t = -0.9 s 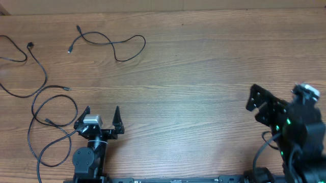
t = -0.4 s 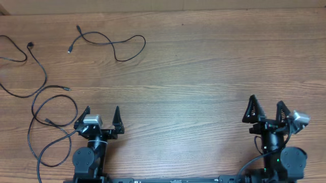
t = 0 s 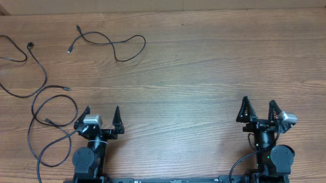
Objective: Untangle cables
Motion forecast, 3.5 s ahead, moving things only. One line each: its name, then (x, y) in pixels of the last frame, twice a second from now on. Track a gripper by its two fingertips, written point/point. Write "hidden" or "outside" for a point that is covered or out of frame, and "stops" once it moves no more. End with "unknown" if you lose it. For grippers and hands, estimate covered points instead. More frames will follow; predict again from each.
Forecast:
robot's right gripper: (247, 98)/(270, 101) (242, 100)/(266, 103) stops

